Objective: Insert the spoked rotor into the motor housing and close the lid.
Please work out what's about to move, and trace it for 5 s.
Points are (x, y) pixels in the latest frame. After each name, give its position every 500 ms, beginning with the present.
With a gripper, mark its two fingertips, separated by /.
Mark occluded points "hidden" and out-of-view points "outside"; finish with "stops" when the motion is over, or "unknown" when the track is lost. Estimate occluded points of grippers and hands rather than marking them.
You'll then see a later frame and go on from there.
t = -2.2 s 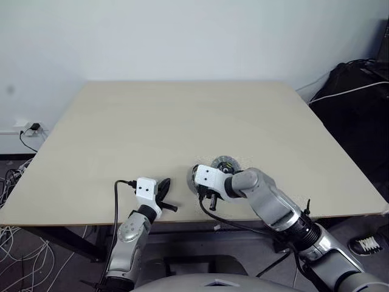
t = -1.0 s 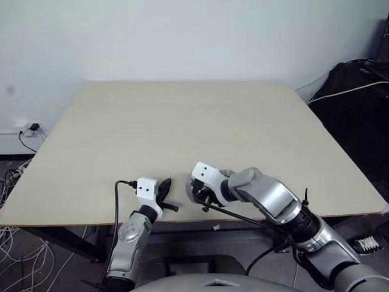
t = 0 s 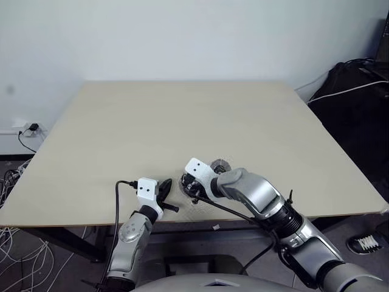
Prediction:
round gray motor lid: (219, 171) (211, 169) (211, 169) (211, 169) (211, 169) (208, 172) (198, 180) (192, 184) stops
right gripper: (188, 188)/(194, 178) (180, 198)/(188, 174) (161, 184)/(165, 173) (180, 151)/(183, 150) (213, 169)/(216, 166) (214, 178)/(217, 174) (202, 182)/(205, 177) (192, 182)/(196, 175) (184, 177)/(191, 164) (181, 187)/(188, 165) (184, 190)/(189, 169)

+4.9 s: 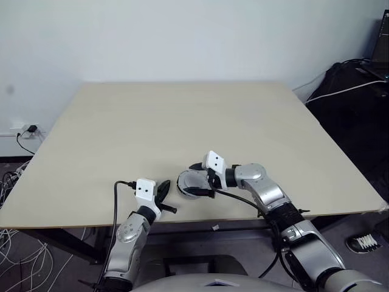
left gripper: (170, 180)/(168, 181) (168, 180)/(167, 181) (168, 180)/(167, 181) (168, 180)/(167, 181) (168, 180)/(167, 181) (168, 180)/(167, 181) (168, 181)/(167, 182) (168, 181)/(167, 182) (172, 175)/(170, 177) (175, 170)/(173, 172) (181, 170)/(179, 172)

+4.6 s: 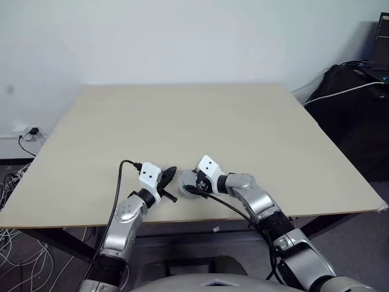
left gripper: (176, 167)/(174, 169) (183, 171)/(181, 173) (188, 176)/(186, 178) (190, 177)/(188, 178) (192, 177)/(190, 179) (193, 178)/(191, 179) stops
right gripper: (184, 187)/(192, 170) (183, 187)/(192, 171) (183, 187)/(192, 171) (183, 187)/(192, 171) (182, 188)/(193, 170) (184, 190)/(195, 172) (190, 195)/(202, 175) (197, 196)/(210, 178) (201, 196)/(212, 182) (200, 182)/(206, 187) (199, 182)/(209, 190)

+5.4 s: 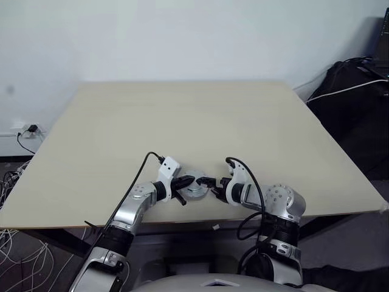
round metal motor housing: (193, 186) (192, 186) (191, 186) (189, 186) (188, 186) (186, 185) (185, 184) (185, 185) (185, 185) (183, 185) (181, 185)
round gray motor lid: (193, 184) (192, 184) (191, 184) (189, 184) (188, 184) (186, 182) (184, 182) (184, 182) (184, 183) (182, 183) (180, 183)
left gripper: (194, 177)/(192, 179) (194, 177)/(191, 179) (193, 178)/(191, 179) (193, 178)/(191, 180) (192, 178)/(189, 180) (192, 177)/(190, 179) (192, 175)/(189, 177) (192, 175)/(189, 177) (191, 176)/(189, 178) (187, 176)/(184, 178) (182, 175)/(180, 178)
right gripper: (196, 181)/(210, 190) (195, 178)/(208, 189) (194, 175)/(205, 188) (193, 179)/(203, 192) (190, 178)/(202, 191) (191, 177)/(199, 187) (192, 180)/(198, 187) (191, 178)/(199, 188) (188, 176)/(197, 188) (183, 180)/(194, 189) (178, 183)/(190, 191)

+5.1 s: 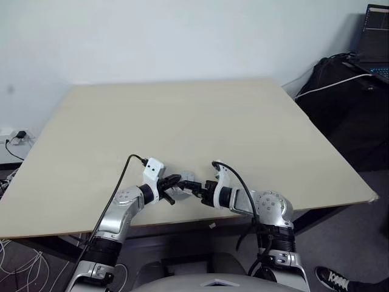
round metal motor housing: (181, 186) (181, 185) (181, 184) (180, 182) (178, 178) (177, 175) (176, 167) (166, 165) (160, 170) (158, 172) (155, 174)
round gray motor lid: (180, 183) (180, 182) (180, 182) (179, 179) (176, 175) (176, 171) (174, 164) (165, 161) (160, 167) (157, 169) (155, 172)
left gripper: (181, 175)/(179, 178) (181, 175)/(178, 178) (180, 174)/(178, 177) (181, 170)/(177, 175) (182, 159)/(176, 172) (164, 182)/(159, 192) (162, 178)/(157, 191) (160, 172)/(158, 186) (163, 162)/(159, 178) stops
right gripper: (177, 184)/(190, 191) (181, 183)/(191, 189) (186, 180)/(193, 188) (187, 179)/(193, 186) (186, 175)/(192, 182) (185, 172)/(191, 178) (184, 165)/(190, 173) (176, 162)/(184, 170) (171, 167)/(180, 176) (169, 170)/(177, 178) (167, 172)/(175, 180)

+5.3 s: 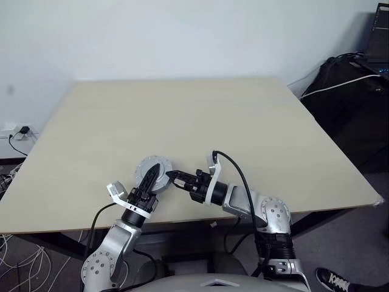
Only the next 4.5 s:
round metal motor housing: (154, 175) (157, 175) (150, 177) (123, 173) (105, 177) (103, 187) (103, 189) (104, 190) (104, 192) (107, 192)
round gray motor lid: (153, 173) (156, 172) (149, 174) (122, 170) (103, 175) (101, 184) (102, 187) (102, 188) (102, 190) (105, 190)
left gripper: (159, 164)/(156, 179) (162, 163)/(159, 178) (155, 165)/(152, 180) (126, 160)/(126, 174) (106, 163)/(109, 178) (104, 172)/(107, 186) (104, 174)/(108, 188) (105, 174)/(109, 188) (106, 179)/(110, 194) (122, 189)/(122, 206)
right gripper: (166, 173)/(173, 182) (170, 165)/(178, 177) (178, 161)/(186, 175) (182, 166)/(191, 179) (183, 168)/(192, 181) stops

